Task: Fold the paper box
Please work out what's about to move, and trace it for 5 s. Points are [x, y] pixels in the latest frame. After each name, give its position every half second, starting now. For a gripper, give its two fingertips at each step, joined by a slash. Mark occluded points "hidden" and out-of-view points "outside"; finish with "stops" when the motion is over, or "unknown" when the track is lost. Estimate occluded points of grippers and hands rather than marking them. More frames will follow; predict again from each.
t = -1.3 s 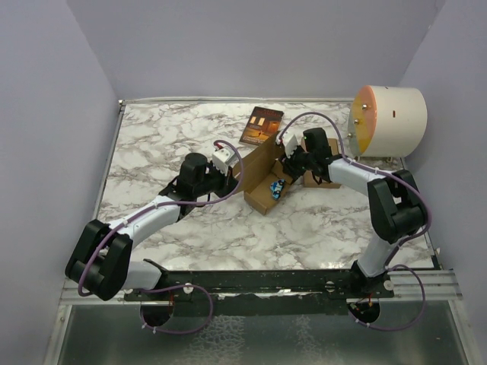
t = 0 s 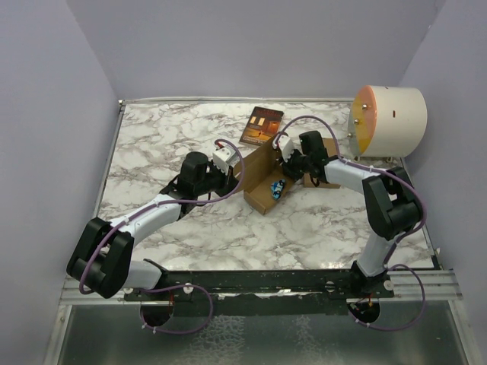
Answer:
robot's right gripper: [283, 173]/[286, 169] [284, 170]/[290, 161] [287, 176]/[289, 172] [288, 174]/[290, 170] [286, 171]/[291, 164] [287, 167]/[288, 166] [286, 170]/[289, 166] [288, 165]/[297, 154] [296, 158]/[303, 132] [292, 150]/[295, 132] [293, 149]/[293, 147]

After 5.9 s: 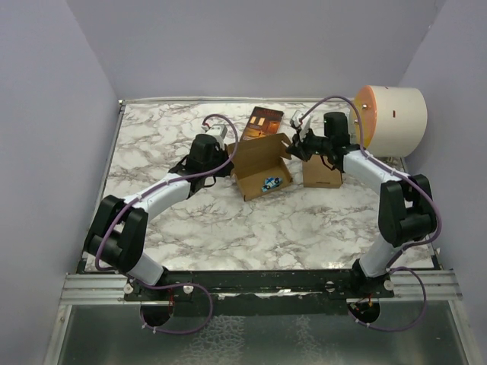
brown cardboard box: [260, 167] [260, 165] [258, 165] [259, 167] [259, 171] [259, 176] [259, 180] [260, 182] [260, 185] [260, 188] [259, 190]
small blue toy car: [272, 183] [268, 181] [267, 183] [266, 184] [266, 186] [266, 190] [266, 190] [265, 191] [264, 192] stops
robot's left gripper: [233, 165]/[233, 165] [233, 162]/[233, 162] [231, 163]/[231, 163] [232, 165]/[232, 165] [233, 168]/[233, 168] [232, 174]/[233, 174] [233, 178]/[234, 178] [234, 182]/[235, 182] [230, 190]/[237, 188] [230, 191]/[242, 193] [238, 162]/[243, 163]
robot's right gripper: [286, 151]/[286, 150] [281, 148]/[282, 147] [279, 152]/[280, 151] [279, 154]/[281, 153] [280, 159]/[282, 158] [279, 165]/[281, 165] [281, 171]/[282, 171] [281, 175]/[282, 174] [281, 177]/[283, 176] stops

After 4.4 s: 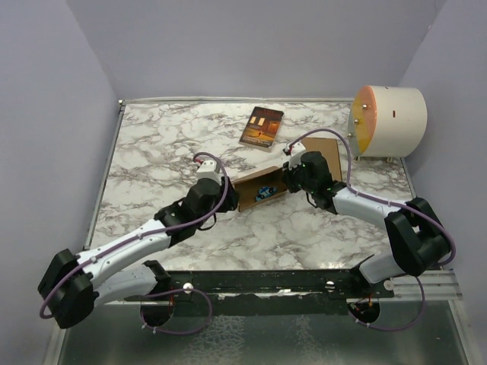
robot's left gripper: [228, 194]/[239, 194] [236, 160]/[242, 161] [254, 183]/[257, 184] [257, 185]/[259, 186] [256, 185]/[258, 185] [255, 184]/[257, 184] [242, 173]/[246, 174] [227, 213]/[227, 213] [232, 206]/[233, 206] [236, 204]/[237, 204] [239, 204]/[240, 204]
robot's right gripper: [282, 179]/[283, 178] [282, 179]/[283, 178] [283, 184]/[286, 182] [293, 190]/[306, 178] [286, 193]/[291, 177] [264, 191]/[265, 182] [265, 196]/[265, 190] [263, 196]/[264, 189] [261, 191]/[260, 183] [256, 186]/[256, 180] [255, 190]/[256, 184]

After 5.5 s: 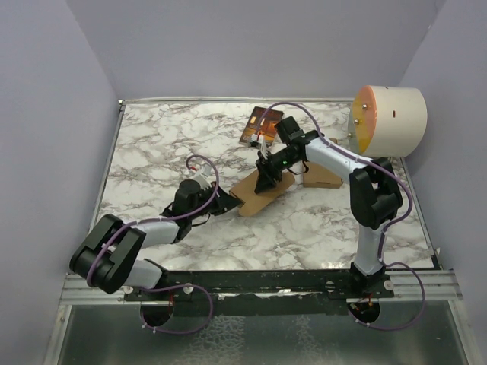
robot's left gripper: [240, 201]/[241, 201] [219, 203]/[228, 202] [218, 190]/[235, 191] [215, 182]/[233, 183] [222, 190]/[238, 190] [222, 187]/[237, 188] [222, 194]/[237, 193] [221, 201]/[236, 198] [225, 203]/[237, 197] [231, 205]/[243, 198] [232, 205]/[244, 197]
robot's right gripper: [255, 192]/[256, 186] [258, 199]/[260, 194] [260, 204]/[260, 197] [266, 198]/[266, 190] [269, 198]/[270, 191] [273, 187]/[274, 179] [276, 181]/[283, 174] [280, 179]/[283, 177] [281, 179]/[283, 178] [285, 177]/[286, 178] [288, 177]/[289, 177]

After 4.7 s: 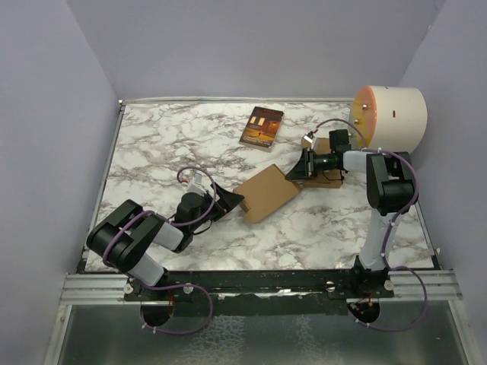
brown cardboard box: [266, 193] [267, 191] [267, 191] [266, 192] [264, 189] [261, 183] [255, 181] stops
robot's left gripper: [231, 204]/[243, 196] [235, 203]/[246, 193] [241, 199]/[250, 189] [243, 196]/[247, 189] [238, 194]/[242, 186] [235, 188]/[240, 178] [233, 186]/[238, 174] [233, 188]/[238, 176] [234, 187]/[238, 175] [234, 189]/[239, 176] [231, 190]/[236, 171]
robot's right gripper: [287, 177]/[288, 178] [288, 177]/[290, 177] [288, 177]/[289, 178] [288, 177]/[290, 178] [299, 160]/[305, 155] [284, 185]/[282, 156] [266, 207]/[261, 178] [259, 199]/[257, 174] [255, 196]/[253, 179] [254, 193]/[254, 180] [252, 192]/[253, 179]

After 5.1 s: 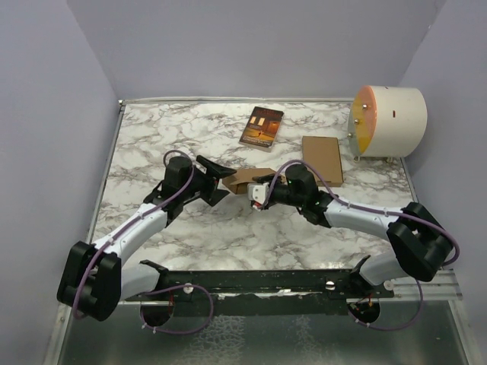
brown cardboard box: [253, 181] [256, 168] [264, 159] [262, 187] [262, 192] [263, 194] stops
robot's left gripper: [229, 190]/[235, 171] [217, 185]/[225, 168] [211, 183]/[224, 176] [213, 193]/[227, 186] [233, 191]/[245, 188] [244, 187]/[249, 185] [245, 185]/[251, 183] [246, 185]/[252, 184] [245, 185]/[252, 184] [237, 177]/[251, 176] [235, 200]/[248, 195]
robot's right gripper: [252, 191]/[253, 178] [256, 180]/[259, 168] [262, 158]/[264, 151] [258, 179]/[259, 180] [255, 185]/[257, 187] [255, 185]/[257, 188] [255, 185]/[258, 186] [255, 185]/[262, 182] [265, 176]/[274, 165] [269, 178]/[272, 174] [265, 190]/[269, 185]

